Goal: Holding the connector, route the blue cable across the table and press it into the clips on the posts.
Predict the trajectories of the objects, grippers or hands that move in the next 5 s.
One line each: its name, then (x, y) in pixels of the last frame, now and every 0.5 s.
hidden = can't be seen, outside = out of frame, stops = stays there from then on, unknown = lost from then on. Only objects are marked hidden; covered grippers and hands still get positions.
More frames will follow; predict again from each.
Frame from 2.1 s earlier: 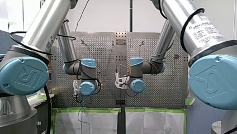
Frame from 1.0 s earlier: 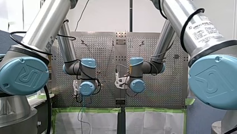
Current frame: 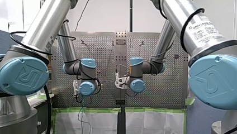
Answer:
thin blue cable with connector: (87, 103) (87, 103) (87, 103) (87, 103) (87, 103) (87, 103) (88, 102) (88, 101) (89, 98) (89, 95) (89, 91)
robot's left gripper: (97, 81) (97, 81) (97, 81) (97, 81) (97, 81) (97, 81) (97, 78) (96, 79) (98, 77) (92, 71) (86, 62)
robot's right gripper: (127, 80) (127, 80) (127, 80) (127, 80) (127, 80) (127, 80) (128, 81) (128, 88) (126, 84) (120, 68) (115, 53)

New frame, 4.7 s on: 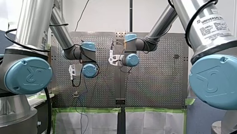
thin blue cable with connector: (90, 94) (89, 90) (88, 87) (87, 85) (86, 84) (85, 83) (84, 82) (83, 81) (83, 79) (82, 77) (83, 77)
robot's left gripper: (89, 67) (85, 58) (80, 47) (80, 43) (80, 44) (76, 42) (78, 42) (75, 42) (76, 43) (75, 46) (74, 48)
robot's right gripper: (117, 61) (112, 52) (109, 46) (105, 45) (103, 42) (102, 41) (102, 43) (102, 42) (102, 39) (106, 38) (105, 39)

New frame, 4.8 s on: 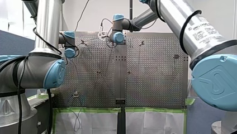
thin blue cable with connector: (82, 76) (83, 78) (84, 79) (85, 80) (86, 79) (87, 80) stops
robot's left gripper: (74, 47) (73, 47) (75, 49) (76, 47) (80, 45) (87, 42) (94, 42) (89, 44) stops
robot's right gripper: (105, 38) (104, 45) (105, 51) (109, 54) (111, 55) (112, 55) stops

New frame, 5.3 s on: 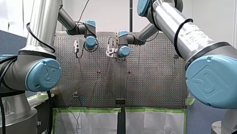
thin blue cable with connector: (88, 81) (86, 82) (87, 81) (86, 79) (85, 78) stops
robot's left gripper: (91, 46) (90, 52) (89, 65) (90, 72) (90, 78) (92, 74) (92, 71) (89, 74) (89, 72) (88, 73) (89, 71)
robot's right gripper: (114, 56) (114, 63) (113, 67) (113, 69) (114, 70) (115, 70) (117, 69) (119, 69) stops

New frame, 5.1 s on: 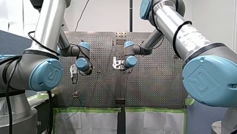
thin blue cable with connector: (85, 77) (86, 77) (87, 77) (88, 77) (88, 77) (88, 78) (88, 78) (88, 77) (88, 74) (89, 71) (90, 67)
robot's left gripper: (90, 71) (95, 68) (103, 71) (109, 69) (108, 69) (107, 73) (108, 74) (107, 72) (106, 65) (106, 55) (106, 46)
robot's right gripper: (121, 68) (123, 69) (124, 68) (123, 68) (123, 68) (123, 68) (123, 68) (123, 67) (123, 58) (125, 49) (125, 37)

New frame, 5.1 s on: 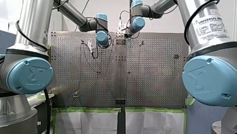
thin blue cable with connector: (90, 66) (90, 63) (90, 62) (91, 62) (91, 61) (92, 61) (92, 61) (93, 60) (94, 60) stops
robot's left gripper: (106, 43) (106, 38) (107, 44) (106, 46) (104, 45) (105, 47) (106, 48) (109, 40) (116, 35) (119, 36) (121, 40)
robot's right gripper: (126, 35) (126, 37) (125, 40) (126, 41) (130, 42) (130, 42) (130, 42) (131, 43) (133, 46) (135, 48) (137, 49)

